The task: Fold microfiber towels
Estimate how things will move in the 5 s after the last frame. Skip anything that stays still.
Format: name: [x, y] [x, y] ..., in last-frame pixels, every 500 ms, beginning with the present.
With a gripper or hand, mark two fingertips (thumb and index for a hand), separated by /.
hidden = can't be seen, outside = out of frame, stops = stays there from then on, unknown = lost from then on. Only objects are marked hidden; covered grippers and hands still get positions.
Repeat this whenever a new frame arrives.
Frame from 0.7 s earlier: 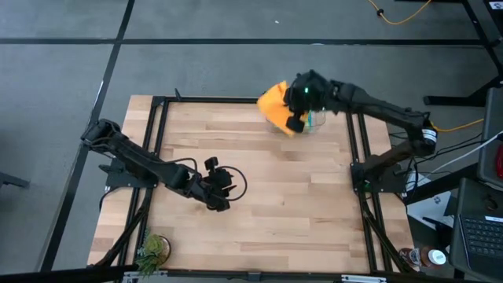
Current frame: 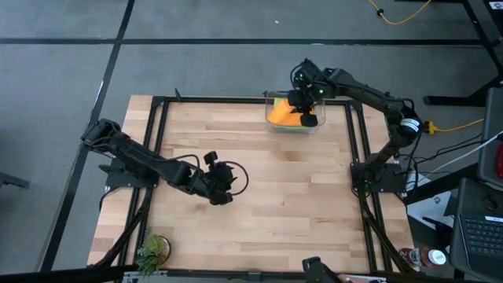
human hand: outside outside [338, 268]/[335, 244] [334, 273]/[329, 255] outside outside outside outside outside outside outside
robot's right gripper: [291, 113]/[291, 112] [291, 112]/[291, 111] [291, 109]/[291, 99] [296, 100]/[298, 90] [277, 108]/[282, 100] [280, 103]/[286, 96] [277, 113]/[283, 106] [290, 107]/[298, 100] [302, 121]/[309, 114] [307, 110]/[315, 102] [305, 127]/[312, 119]

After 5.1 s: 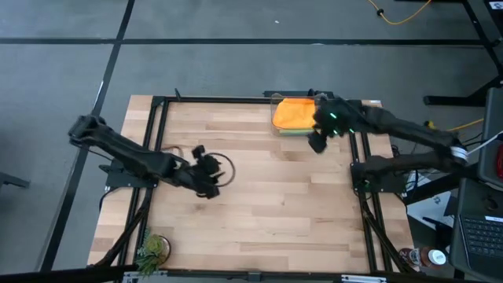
robot's left gripper: [224, 166]/[227, 174] [210, 155]/[211, 163] [205, 153]/[205, 161] stops
robot's right gripper: [306, 134]/[312, 126] [308, 153]/[309, 145] stops

